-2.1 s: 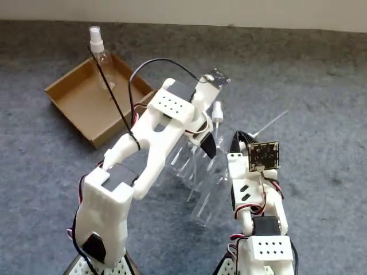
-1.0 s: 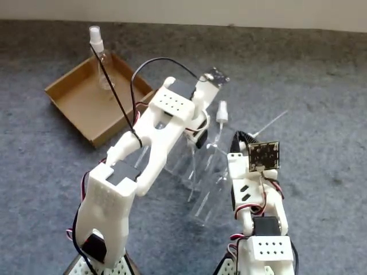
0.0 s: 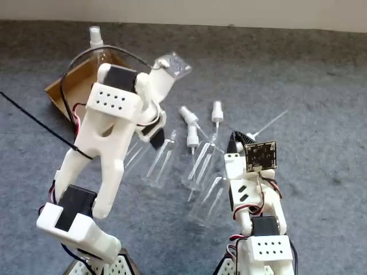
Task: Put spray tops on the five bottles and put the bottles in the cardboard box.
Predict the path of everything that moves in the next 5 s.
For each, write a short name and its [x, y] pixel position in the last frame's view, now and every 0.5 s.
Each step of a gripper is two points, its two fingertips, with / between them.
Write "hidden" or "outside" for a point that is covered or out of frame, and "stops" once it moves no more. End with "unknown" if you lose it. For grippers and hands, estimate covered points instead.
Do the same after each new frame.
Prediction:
clear plastic bottle: [130, 159] [122, 165] [122, 167] [122, 168] [122, 169] [122, 170] [124, 172] [125, 172] [125, 173] [126, 173] [130, 165]
left gripper: [135, 140]/[157, 150] [116, 155]/[140, 166] [116, 157]/[140, 169] [115, 159]/[139, 173] [115, 160]/[138, 175] [115, 161]/[138, 176] [120, 162]/[142, 176] [121, 162]/[142, 176] [122, 164]/[142, 179] [123, 165]/[141, 182] [124, 158]/[146, 174]

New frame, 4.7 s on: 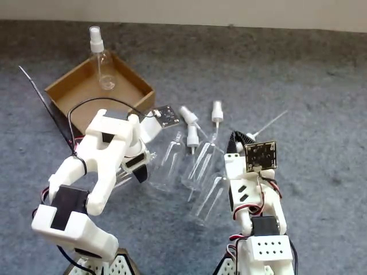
clear plastic bottle: [126, 174] [133, 160] [140, 146] [141, 142] [141, 144] [141, 142] stops
clear plastic bottle: [169, 164] [165, 163] [161, 162] stops
left gripper: [123, 166]/[141, 183] [125, 152]/[149, 168] [127, 138]/[157, 152] [128, 136]/[158, 149] [130, 132]/[162, 146] [129, 129]/[163, 141] [127, 126]/[164, 136] stops
right gripper: [233, 131]/[236, 131] [233, 131]/[235, 131] [232, 131]/[235, 131] [225, 132]/[228, 132] [225, 132]/[228, 132] [225, 132]/[228, 132] [225, 132]/[228, 132] [230, 126]/[233, 126] [236, 118]/[240, 118] [240, 110]/[244, 109] [230, 104]/[238, 104]

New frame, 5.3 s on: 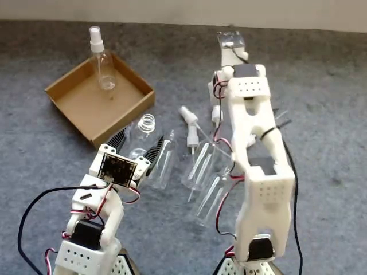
clear plastic bottle: [140, 140] [140, 140] [140, 140] [140, 140] [140, 140] [140, 140] [140, 140] [147, 143] [151, 145] stops
white spray top: [217, 116] [217, 116] [217, 116] [217, 116] hidden [225, 116] [232, 109] [255, 82] [285, 47] [296, 58] [291, 95]
left gripper: [127, 127]/[164, 136] [127, 127]/[164, 136] [127, 127]/[164, 136] [127, 127]/[164, 136] [127, 127]/[164, 136] [127, 127]/[164, 136] [127, 127]/[164, 136] [135, 129]/[171, 139] [138, 131]/[175, 141] stops
right gripper: [218, 106]/[229, 105] [212, 115]/[227, 113] [211, 119]/[227, 117] [211, 120]/[226, 119] [213, 123]/[225, 122] [219, 116]/[230, 116] [228, 104]/[239, 104] [252, 75]/[265, 76] [279, 33]/[301, 38] [285, 46]/[314, 50] [283, 82]/[311, 85]

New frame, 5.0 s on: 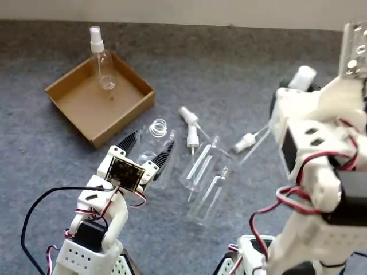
clear plastic bottle: [151, 145] [149, 144] [170, 156] [176, 167] [179, 171] stops
white spray top: [291, 95] [259, 119] [243, 124] [246, 126] [251, 117] [267, 109] [252, 112] [235, 118] [214, 128] [203, 150] [201, 151]
left gripper: [138, 131]/[175, 141] [131, 132]/[170, 134] [150, 144]/[189, 151] [166, 151]/[199, 168] [172, 154]/[203, 174] stops
right gripper: [283, 82]/[311, 85] [248, 108]/[272, 107] [235, 113]/[255, 113] [238, 115]/[259, 115] [242, 106]/[266, 109] [257, 96]/[285, 103] [240, 101]/[267, 105] [225, 108]/[250, 109] [204, 120]/[226, 119] [198, 136]/[225, 125] [230, 120]/[255, 112]

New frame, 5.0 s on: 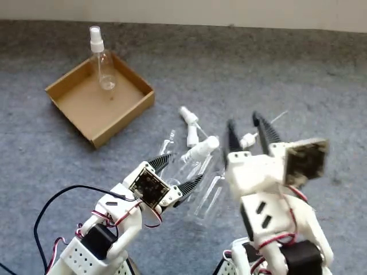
clear plastic bottle: [179, 171] [179, 171] [179, 171] [174, 166] [169, 159] [156, 146] [146, 134] [151, 128] [165, 136] [180, 143] [179, 143]
white spray top: [201, 151] [201, 151] [194, 152] [188, 146] [182, 139] [164, 125] [149, 114] [150, 115] [163, 128] [176, 141] [175, 143]
left gripper: [172, 154]/[203, 174] [172, 154]/[203, 174] [172, 154]/[203, 174] [165, 150]/[198, 168] [160, 143]/[193, 160] [143, 131]/[179, 144] [131, 116]/[169, 126] [136, 109]/[174, 120] [153, 117]/[188, 131] [169, 124]/[203, 143] [168, 126]/[201, 144]
right gripper: [230, 120]/[255, 112] [239, 114]/[244, 114] [214, 124]/[218, 123] [214, 122]/[218, 121] [214, 131]/[218, 130] [211, 140]/[215, 139] [202, 143]/[206, 141] [187, 144]/[192, 142] [179, 150]/[183, 148] [170, 155]/[173, 153] [171, 155]/[175, 153]

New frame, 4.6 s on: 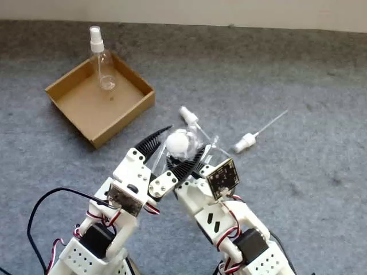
clear plastic bottle: [182, 144] [178, 143] [173, 142] [168, 140] [129, 128] [122, 119] [125, 106] [130, 87] [127, 85] stops
white spray top: [179, 144] [174, 142] [168, 141] [163, 139] [127, 125] [118, 116] [123, 95] [128, 73] [124, 69] stops
left gripper: [173, 126]/[206, 145] [166, 126]/[199, 144] [160, 126]/[193, 143] [154, 126]/[186, 142] [113, 120]/[150, 125] [105, 110]/[144, 114] [110, 97]/[146, 103] [114, 84]/[146, 88] [111, 79]/[144, 82] [110, 76]/[142, 77] [111, 76]/[144, 78]
right gripper: [168, 156]/[171, 154] [172, 154]/[176, 152] [176, 153]/[180, 150] [180, 151]/[185, 148] [181, 153]/[184, 151] stops

